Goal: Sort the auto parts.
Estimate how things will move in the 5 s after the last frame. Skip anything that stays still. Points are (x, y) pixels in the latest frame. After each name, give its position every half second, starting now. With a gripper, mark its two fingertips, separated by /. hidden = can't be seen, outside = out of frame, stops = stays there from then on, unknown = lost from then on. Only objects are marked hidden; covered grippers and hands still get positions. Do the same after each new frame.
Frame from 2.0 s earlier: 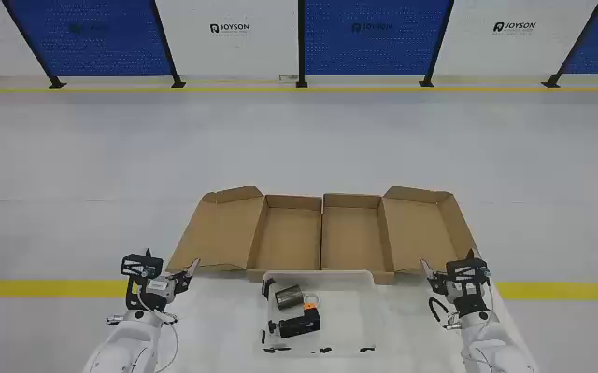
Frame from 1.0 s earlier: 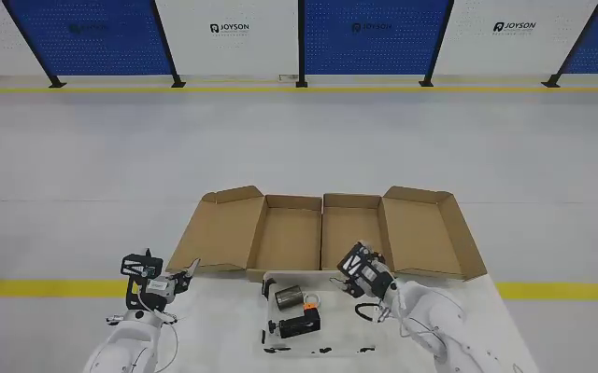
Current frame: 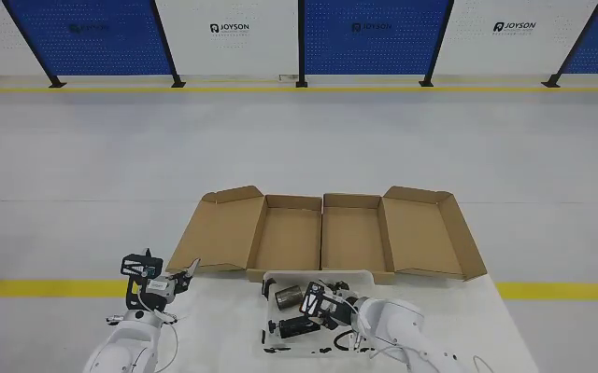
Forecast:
black part with orange connector: (297, 324) (292, 325) (286, 327) (286, 327) (286, 327) (286, 327) (285, 326) (288, 318) (315, 269) (335, 243) (345, 241)
right gripper: (307, 318)/(320, 281) (306, 314)/(319, 282) (305, 311)/(318, 283) (307, 320)/(321, 279) (297, 332)/(307, 294) (295, 333)/(301, 298) (295, 332)/(299, 303) (299, 325)/(305, 302) (324, 279)/(335, 256) (342, 253)/(353, 235) (343, 258)/(353, 242)

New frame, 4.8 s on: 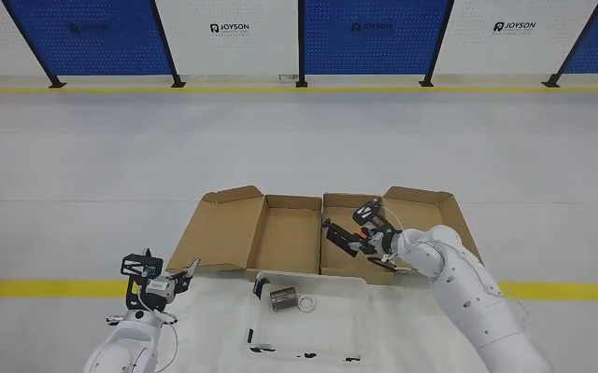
black part with orange connector: (345, 238) (344, 245) (343, 251) stops
right gripper: (349, 245)/(359, 234) (333, 278)/(343, 255) (317, 310)/(328, 276) (302, 329)/(313, 289) (298, 324)/(307, 288) (299, 314)/(307, 284) (298, 314)/(304, 285) (297, 314)/(303, 288) (297, 313)/(302, 291) stops

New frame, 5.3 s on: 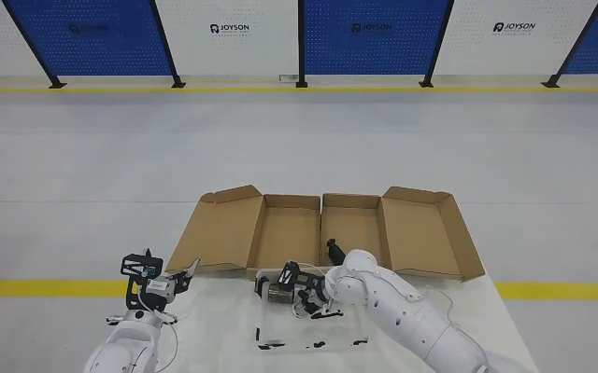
white ring: (301, 311) (304, 311) (304, 315) (299, 313) (295, 311) (298, 305) (299, 289) (290, 260) (295, 242) stops
right gripper: (296, 311)/(299, 296) (304, 304)/(306, 297) (306, 306)/(308, 299) (299, 305)/(302, 299) (293, 305)/(296, 299) (295, 300)/(298, 295) (296, 285)/(299, 280) (285, 258)/(290, 253) (288, 241)/(294, 236) (261, 271)/(272, 242) (265, 290)/(272, 266)

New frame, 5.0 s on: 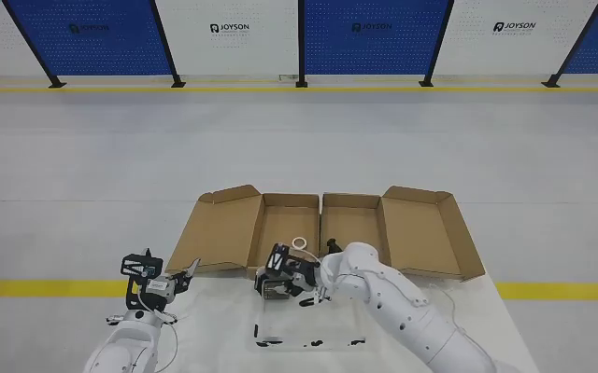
metal cylinder: (276, 290) (275, 290) (274, 289) (267, 293) (266, 291) (267, 290) (272, 288) (278, 286) (300, 296) stops
translucent plastic tray: (310, 307) (309, 306) (309, 305) (302, 307) (301, 305) (300, 304) stops
right gripper: (265, 290)/(272, 266) (269, 297)/(273, 272) (272, 304)/(274, 278) (268, 311)/(269, 283) (266, 309)/(268, 281) (267, 303)/(269, 280) (271, 297)/(275, 280) (275, 290)/(280, 279) (296, 297)/(302, 286) (295, 302)/(303, 289) (293, 297)/(304, 285)

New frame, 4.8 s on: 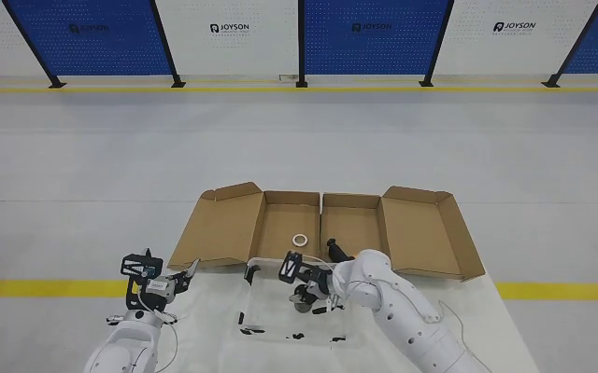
metal cylinder: (303, 298) (303, 298) (303, 297) (304, 296) (311, 282) (328, 251) (345, 220) (349, 225) (353, 230) stops
right gripper: (290, 298)/(302, 284) (298, 294)/(306, 285) (299, 292)/(308, 284) (301, 291)/(309, 283) (310, 278)/(317, 271) (329, 248)/(335, 241) (349, 217)/(354, 212) (342, 215)/(358, 204) (335, 213)/(362, 197) (343, 228)/(370, 204) (356, 246)/(379, 215)

